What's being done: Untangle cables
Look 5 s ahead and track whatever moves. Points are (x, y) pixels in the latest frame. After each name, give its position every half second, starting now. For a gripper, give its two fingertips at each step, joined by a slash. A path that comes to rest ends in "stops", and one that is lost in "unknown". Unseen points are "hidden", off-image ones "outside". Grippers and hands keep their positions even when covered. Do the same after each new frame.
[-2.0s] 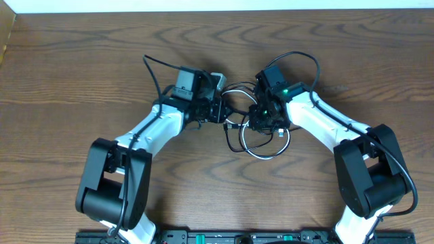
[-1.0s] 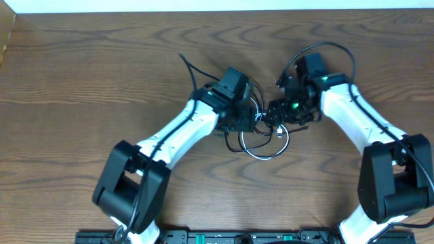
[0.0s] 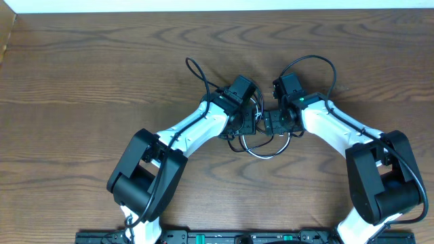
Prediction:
white cable: (258, 125) (259, 125) (260, 124) (262, 123) (263, 122) (262, 124) (265, 124) (269, 123) stops
black cable bundle: (256, 121) (258, 121) (259, 121) (261, 120) (263, 119) (262, 120) (265, 120) (268, 120) stops
robot's left gripper: (234, 129)/(253, 128) (240, 127)/(260, 126) (228, 128)/(250, 127) (216, 127)/(242, 123) (241, 119)/(269, 116) (240, 126)/(267, 123) (240, 127)/(266, 124) (238, 124)/(265, 122) (236, 125)/(265, 120) (251, 126)/(280, 124) (249, 127)/(277, 125)
robot's right gripper: (268, 126)/(294, 123) (270, 127)/(298, 125) (273, 128)/(304, 127) (280, 125)/(310, 123) (272, 126)/(301, 120) (272, 128)/(300, 124) (280, 125)/(310, 123) (284, 125)/(315, 121) (281, 125)/(311, 120) (287, 123)/(319, 120) (284, 125)/(315, 122)

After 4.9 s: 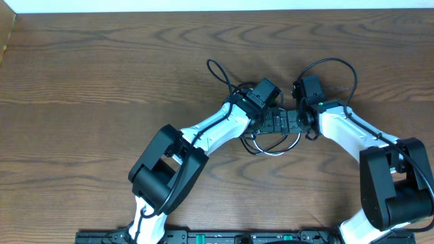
white cable: (271, 123) (271, 122) (271, 122) (267, 119) (245, 110) (267, 122) (277, 120) (275, 120) (273, 119) stops
black cable bundle: (270, 120) (270, 120) (270, 119) (267, 119) (259, 110) (268, 115) (269, 114) (268, 114) (267, 114) stops
robot's left gripper: (249, 128)/(277, 126) (238, 128)/(267, 124) (239, 126)/(268, 121) (217, 128)/(247, 124) (160, 120)/(186, 113) (125, 108)/(146, 92) (165, 76)/(183, 68) (191, 77)/(209, 73) (181, 86)/(203, 82) (188, 86)/(195, 85) (188, 86)/(195, 85)
robot's right gripper: (284, 124)/(315, 122) (284, 125)/(315, 123) (281, 125)/(311, 123) (294, 122)/(326, 121) (297, 121)/(329, 121) (287, 119)/(318, 117) (295, 93)/(323, 95) (305, 112)/(306, 112) (282, 117)/(282, 117) (261, 125)/(261, 125) (252, 132)/(252, 132)

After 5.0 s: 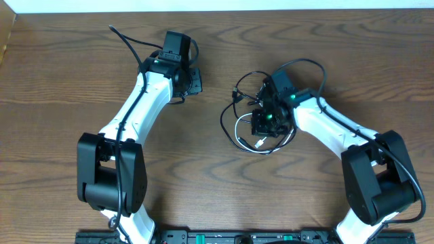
robot's right gripper: (252, 132)/(252, 132) (252, 111)/(256, 111) (281, 99)/(288, 100) (292, 94)/(302, 97) (293, 94)/(303, 97) (288, 104)/(292, 106) (294, 107)/(300, 114) (294, 102)/(297, 114) (295, 106)/(296, 111) (292, 96)/(292, 96) (281, 32)/(281, 32)

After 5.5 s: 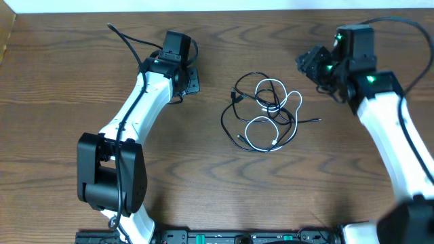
white cable: (273, 117) (272, 117) (272, 117) (272, 117) (272, 117) (271, 117) (270, 117) (270, 113) (275, 108) (278, 105) (273, 114)
robot's right gripper: (299, 61)/(309, 71) (288, 82)/(292, 91) (282, 84)/(284, 89) (287, 88)/(290, 96) (282, 87)/(286, 97) (277, 97)/(282, 103) (281, 98)/(281, 98) (280, 77)/(280, 77) (285, 60)/(285, 60) (291, 58)/(291, 58) (313, 26)/(313, 26)

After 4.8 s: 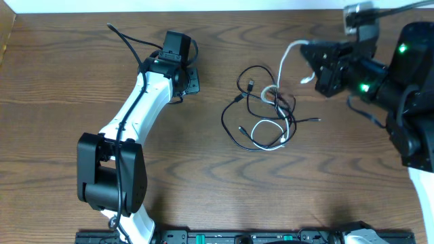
white cable: (280, 102) (263, 130) (256, 142) (256, 142) (256, 142) (256, 142) (256, 142) (256, 141) (255, 139) stops
black cable bundle: (264, 110) (264, 111) (264, 111) (264, 111) (264, 111) (264, 111) (264, 111) (264, 110) (261, 108) (259, 105) (258, 104)
robot's left gripper: (181, 86)/(192, 84) (181, 86)/(192, 84) (181, 86)/(192, 85) (181, 86)/(192, 85) (181, 86)/(192, 85) (181, 86)/(192, 85) (181, 86)/(192, 85) (181, 86)/(192, 85) (181, 86)/(192, 85) (195, 89)/(206, 89) (235, 110)/(248, 113)
robot's right gripper: (302, 45)/(302, 45) outside (309, 53)/(324, 53) (296, 88)/(313, 90) (287, 118)/(296, 119) (260, 111)/(268, 113) (265, 111)/(270, 113) (262, 111)/(262, 111) (258, 79)/(258, 79) (282, 76)/(294, 76) (321, 90)/(341, 97)

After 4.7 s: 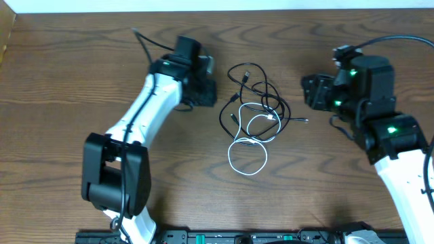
white cable: (253, 137) (253, 137) (252, 135) (244, 103) (233, 82) (222, 80) (211, 83) (218, 91) (292, 41) (306, 62) (302, 56)
black cable bundle: (258, 104) (258, 104) (257, 104) (255, 104) (241, 107) (222, 113) (206, 116) stops
robot's left gripper: (209, 100)/(220, 101) (237, 112)/(250, 114) (241, 111)/(242, 111) (239, 59)/(240, 60) outside (204, 13)/(206, 13) outside (230, 5)/(232, 5) (266, 28)/(295, 34) (234, 68)/(264, 75) (166, 84)/(195, 79)
robot's right gripper: (305, 81)/(322, 84) (321, 93)/(341, 99) (322, 95)/(340, 99) (324, 97)/(336, 99) (316, 100)/(334, 104) (309, 101)/(334, 106) (291, 100)/(314, 100) (307, 101)/(340, 106) (338, 101)/(370, 117) (319, 99)/(351, 109) (285, 104)/(314, 104)

